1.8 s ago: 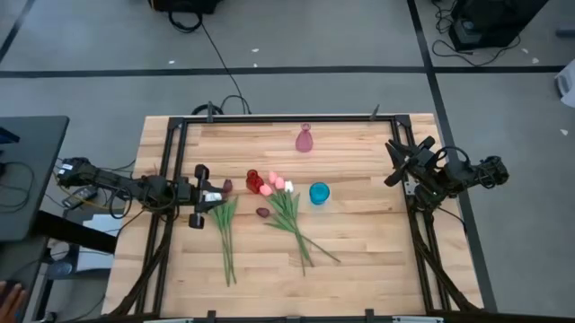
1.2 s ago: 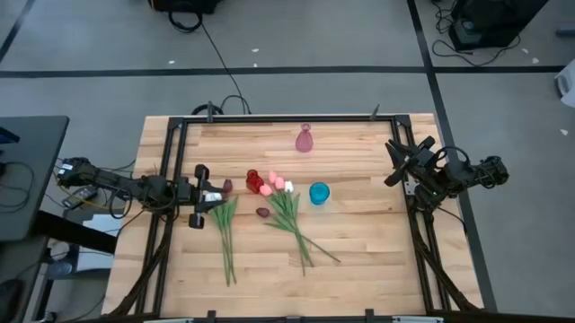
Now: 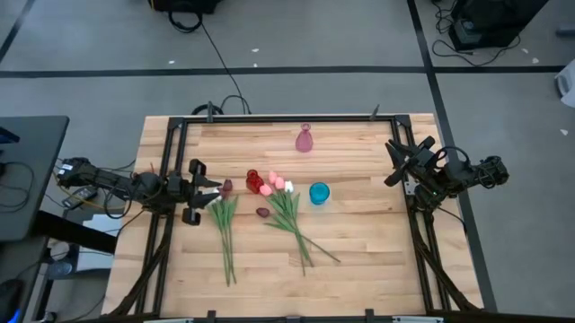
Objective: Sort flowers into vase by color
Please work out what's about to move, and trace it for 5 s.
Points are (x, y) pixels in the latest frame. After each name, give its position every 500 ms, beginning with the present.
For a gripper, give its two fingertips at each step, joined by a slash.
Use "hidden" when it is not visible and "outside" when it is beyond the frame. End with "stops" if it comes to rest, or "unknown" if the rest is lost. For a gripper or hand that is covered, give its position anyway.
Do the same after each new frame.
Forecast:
white tulip: (225, 227) (225, 227) (225, 227) (225, 227) (225, 227) (225, 227) (229, 218) (235, 208) (243, 195) (304, 191) (314, 163)
robot's left gripper: (222, 185)/(221, 194) (233, 190)/(233, 197) (247, 212)/(250, 218) (232, 226)/(238, 229) (219, 238)/(226, 241) (221, 230)/(229, 232) (223, 229)/(224, 229) (220, 225)/(221, 225) (243, 197)/(243, 197) (300, 190)/(300, 190) (307, 165)/(307, 165)
robot's right gripper: (385, 144)/(388, 141) (385, 144)/(388, 141) (389, 146)/(390, 142) (398, 151)/(398, 147) (384, 155)/(386, 150) (366, 163)/(367, 158) (365, 162)/(366, 157) (364, 164)/(365, 159) (362, 160)/(363, 156) (350, 159)/(350, 158) (356, 146)/(357, 145)

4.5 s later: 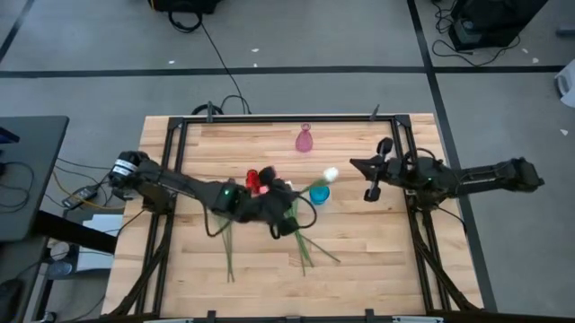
white tulip: (304, 191) (314, 163) (312, 145) (297, 108) (299, 95) (301, 109) (299, 119) stops
robot's left gripper: (300, 190)/(300, 190) (307, 165)/(307, 165) (309, 144)/(309, 144) (291, 107)/(291, 107) (303, 97)/(303, 98) (307, 110)/(308, 112) (293, 117)/(298, 128) (276, 148)/(281, 160) (251, 210)/(258, 219) (216, 228)/(227, 231) (219, 228)/(227, 230)
robot's right gripper: (350, 159)/(350, 158) (356, 146)/(357, 145) (346, 149)/(346, 148) (352, 134)/(352, 134) (350, 131)/(350, 131) (347, 133)/(347, 133) (348, 131)/(349, 131) (350, 129)/(351, 128) (347, 133)/(347, 133) (343, 144)/(343, 144) (343, 144)/(343, 144)

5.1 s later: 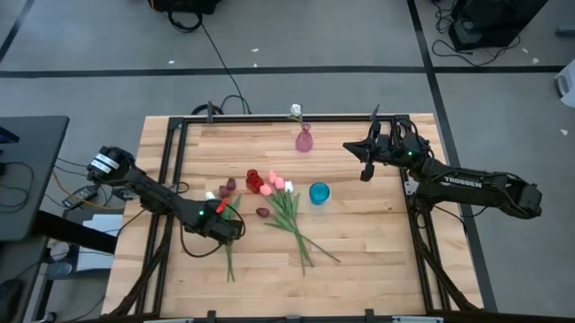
white tulip: (220, 228) (217, 215) (263, 195) (273, 171) (282, 147) (292, 123) (291, 100) (289, 77) (292, 71) (299, 75) (306, 80)
robot's left gripper: (219, 228)/(226, 229) (221, 215)/(221, 215) (263, 195)/(263, 195) (287, 160)/(287, 160) (299, 147)/(299, 148) (293, 133)/(293, 133) (276, 99)/(276, 100) (290, 91)/(290, 92) (297, 81)/(297, 81) (305, 85)/(306, 85) (309, 93)/(309, 93)
robot's right gripper: (343, 144)/(343, 144) (343, 146)/(343, 145) (344, 144)/(344, 144) (346, 138)/(346, 137) (355, 126)/(355, 126) stops

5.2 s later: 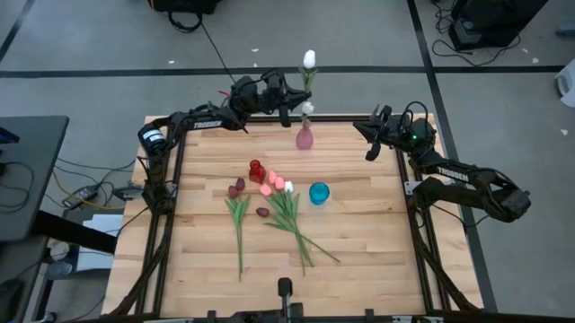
white tulip: (308, 82) (308, 83) (308, 85) (311, 94) (316, 106) (317, 110) stops
robot's left gripper: (309, 94)/(309, 94) (306, 86)/(306, 86) (309, 95)/(309, 95) (310, 107)/(310, 111) (298, 113)/(298, 121) (280, 136)/(283, 145) (279, 172)/(281, 181) (263, 209)/(270, 214) (237, 224)/(245, 228) stops
robot's right gripper: (353, 123)/(354, 123) (353, 123)/(354, 123) (353, 123)/(354, 123) (353, 123)/(354, 123) (353, 124)/(353, 123) (353, 124)/(353, 123) (352, 126)/(352, 125) (345, 139)/(345, 138) (339, 153)/(339, 153) stops

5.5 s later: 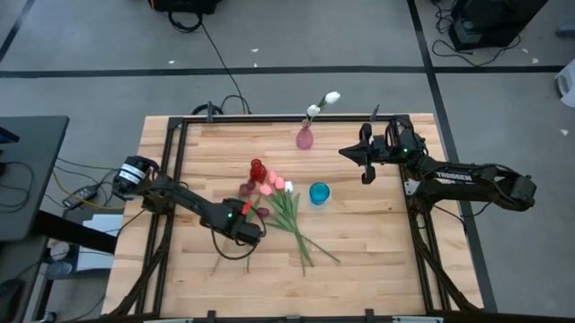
dark purple tulip: (235, 221) (235, 218) (246, 197) (263, 159) (279, 117) (267, 127) (261, 139) (260, 144) (259, 143) (251, 140) (248, 136)
robot's left gripper: (233, 225)/(234, 226) (232, 219)/(232, 220) (255, 205)/(255, 205) (261, 162)/(261, 162) (277, 121)/(277, 121) (268, 132)/(268, 132) (262, 143)/(262, 143) (259, 153)/(260, 154) (255, 154)/(260, 158) (256, 181)/(261, 187) (255, 207)/(259, 209)

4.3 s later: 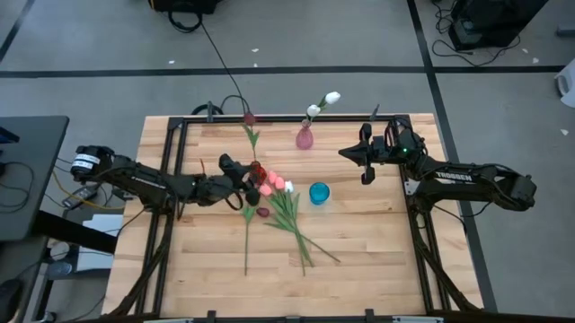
dark purple tulip: (248, 219) (248, 219) (248, 219) (248, 219) (249, 208) (251, 189) (267, 161) (259, 151) (257, 146) (259, 147) (262, 148)
robot's left gripper: (258, 166)/(263, 172) (253, 203)/(258, 206) (248, 199)/(252, 201) (248, 196)/(253, 199) (249, 199)/(250, 199) (263, 175)/(263, 175) (286, 152)/(286, 152) (266, 141)/(266, 141) (264, 134)/(264, 134) (268, 137)/(268, 137) (249, 139)/(255, 142)

